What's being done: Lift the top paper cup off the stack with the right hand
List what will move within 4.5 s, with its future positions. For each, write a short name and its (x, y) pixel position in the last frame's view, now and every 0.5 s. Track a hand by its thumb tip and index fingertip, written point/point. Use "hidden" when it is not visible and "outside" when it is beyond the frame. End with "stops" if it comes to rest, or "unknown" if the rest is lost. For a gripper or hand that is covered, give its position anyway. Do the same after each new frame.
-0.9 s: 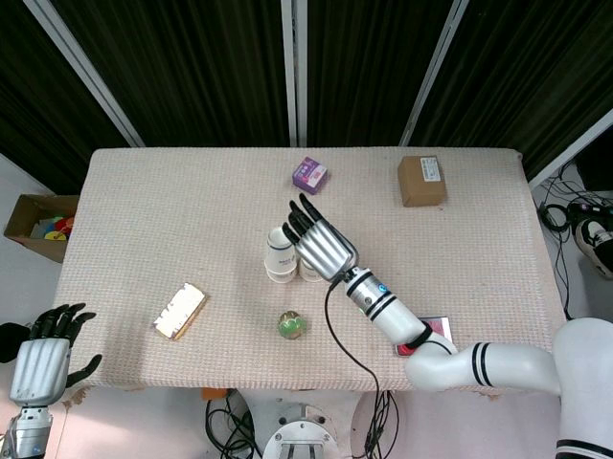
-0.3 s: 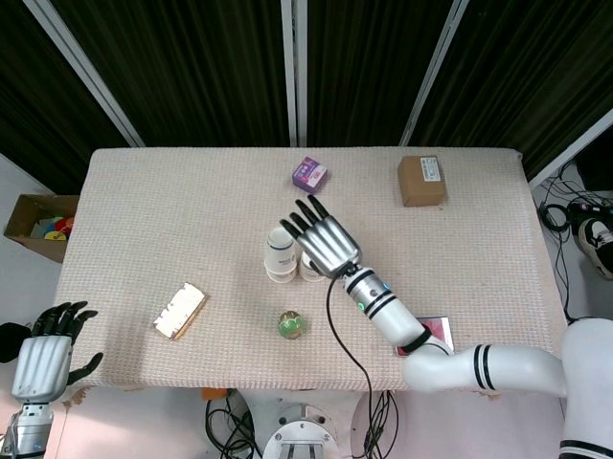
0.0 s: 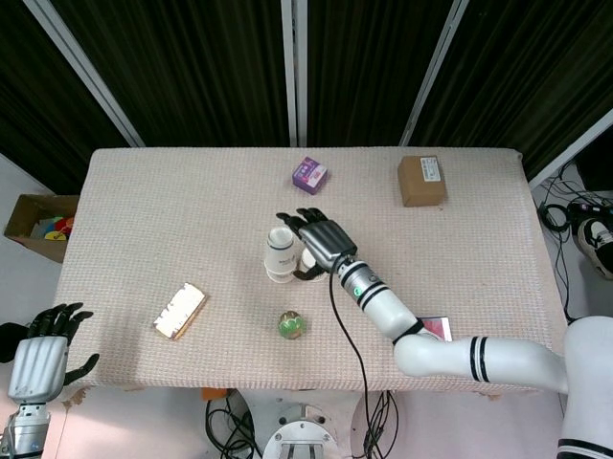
white paper cup: (281, 251) (281, 251) (281, 251) (281, 251) (281, 249) (284, 244) (297, 249) stops
left robot hand: (98, 356)/(92, 313) (94, 357)/(88, 315) (90, 359)/(84, 317) (86, 360)/(79, 318) (80, 361)/(73, 319) stops
right robot hand: (295, 273)/(278, 214) (284, 260)/(268, 206) (287, 258)/(272, 215) (283, 260)/(268, 225) (283, 256)/(270, 228) (288, 253)/(271, 222) (301, 259)/(283, 229) (304, 262)/(286, 234) (302, 262)/(283, 233) (308, 260)/(283, 221)

